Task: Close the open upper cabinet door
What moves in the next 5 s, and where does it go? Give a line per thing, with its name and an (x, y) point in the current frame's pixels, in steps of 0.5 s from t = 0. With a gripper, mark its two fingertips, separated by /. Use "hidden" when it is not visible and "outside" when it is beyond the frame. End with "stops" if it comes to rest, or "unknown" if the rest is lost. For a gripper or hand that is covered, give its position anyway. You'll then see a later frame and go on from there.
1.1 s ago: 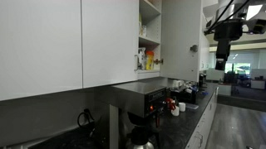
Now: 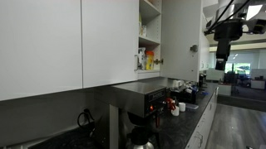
gripper: (220, 70)/(219, 70) (219, 64)/(217, 63) (222, 56)/(219, 56) (218, 50)/(212, 51) (212, 48)/(205, 50) (212, 48)/(205, 50) (212, 47)/(204, 49) (211, 41)/(203, 43) (206, 38)/(198, 40) (199, 38)/(191, 38) (196, 39)/(189, 38)

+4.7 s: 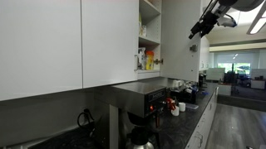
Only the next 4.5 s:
white cabinet door with metal handle: (180, 40) (179, 40) (176, 40) (173, 40) (169, 40) (164, 40) (159, 40) (157, 39) (154, 39) (153, 39)
gripper: (198, 38)/(190, 38) (195, 39)/(188, 38) (189, 39)/(183, 39) (182, 40)/(176, 40) (175, 40)/(170, 40) (167, 39)/(162, 39) (161, 40)/(156, 40) (174, 46)/(170, 47) (193, 46)/(190, 45) (205, 43)/(200, 42)

